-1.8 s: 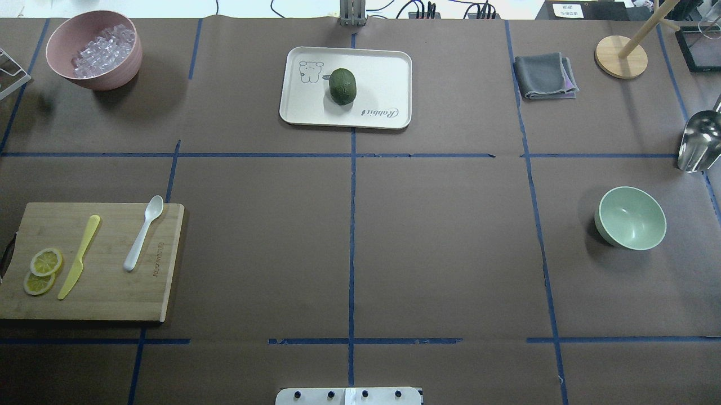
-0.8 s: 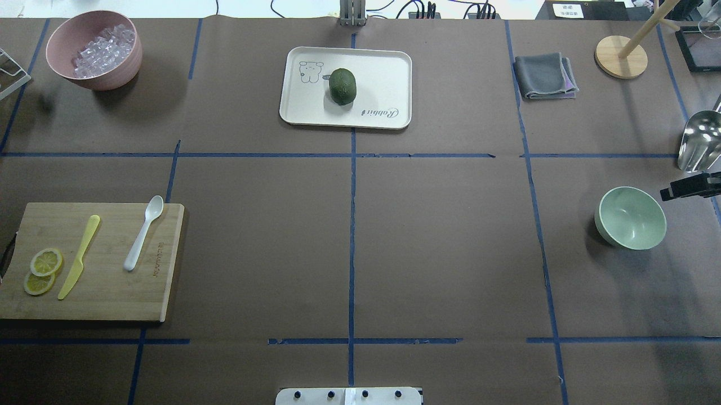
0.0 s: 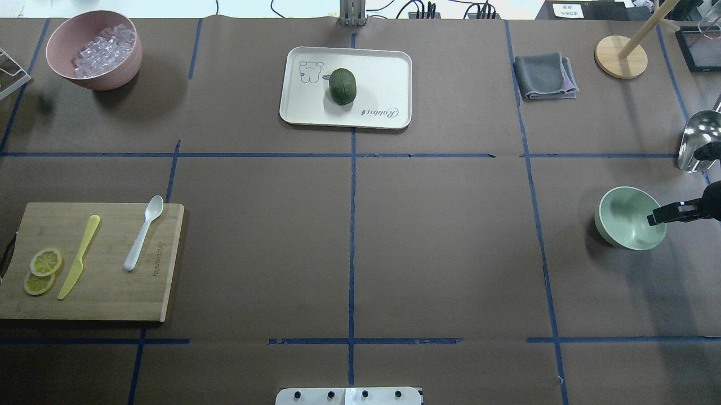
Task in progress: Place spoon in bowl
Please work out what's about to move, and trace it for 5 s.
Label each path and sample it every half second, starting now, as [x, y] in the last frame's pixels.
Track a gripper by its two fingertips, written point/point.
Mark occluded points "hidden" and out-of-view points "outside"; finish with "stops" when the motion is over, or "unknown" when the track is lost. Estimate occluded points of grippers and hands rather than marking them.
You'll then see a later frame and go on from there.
light green bowl: [631, 218] [633, 218] [605, 200] [563, 182] [458, 189] [367, 207] [348, 218] [346, 224] stops
robot's right gripper: [642, 221]/[674, 218] [646, 222]/[663, 220] [636, 210]/[637, 210] [572, 183]/[574, 183] [475, 188]/[477, 188] [388, 220]/[391, 221] [372, 232]/[374, 233] [368, 232]/[375, 234] [362, 206]/[402, 217] [437, 161]/[483, 165] [570, 138]/[614, 130]

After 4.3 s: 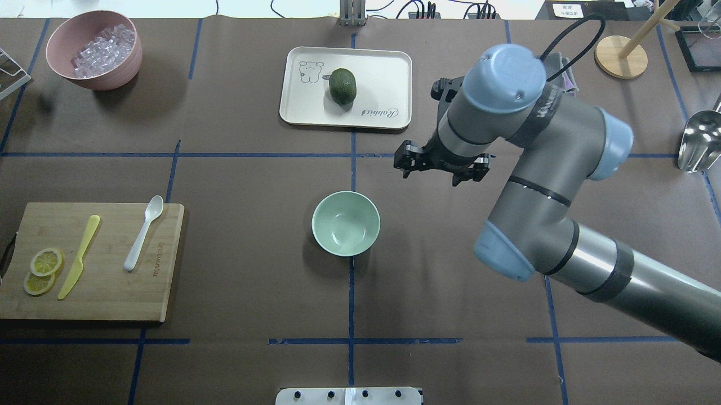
robot's left gripper: outside outside outside outside outside outside/[16, 165] [56, 189]/[95, 198] [117, 224]/[156, 233] [131, 231]/[169, 241] [133, 229]/[168, 238] [128, 226]/[162, 236]
robot's right gripper: [398, 178]/[443, 186] [515, 144]/[560, 140] [661, 144]/[701, 132] outside outside outside stops

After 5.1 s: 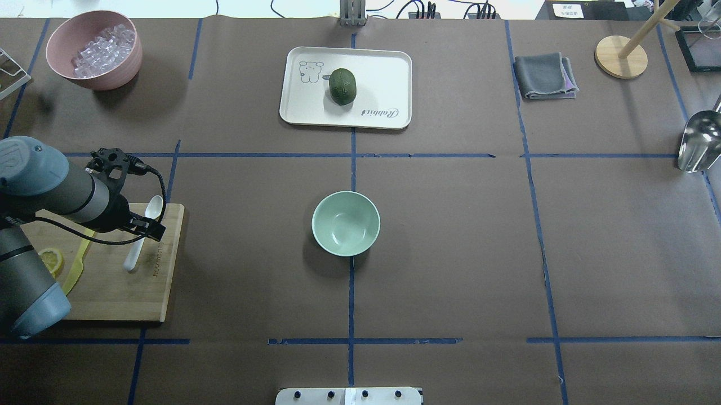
white plastic spoon: [144, 232] [144, 232] [143, 232] [142, 231] [155, 222] [205, 204] [291, 206] [321, 225] [344, 241] stops
robot's left gripper: [127, 226]/[160, 236] [127, 228]/[158, 238] [134, 231]/[154, 237] [141, 233]/[148, 235] [144, 228]/[151, 229] [196, 205]/[203, 207] [290, 209]/[297, 211] [340, 232]/[347, 234] [332, 229]/[362, 239] [309, 217]/[350, 229] [222, 196]/[263, 208]

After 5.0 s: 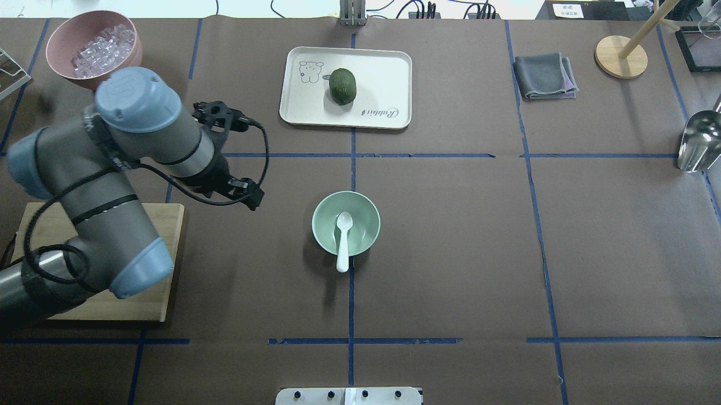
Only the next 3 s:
robot's left gripper: [222, 196]/[263, 208] [89, 174]/[131, 187] outside outside outside outside outside

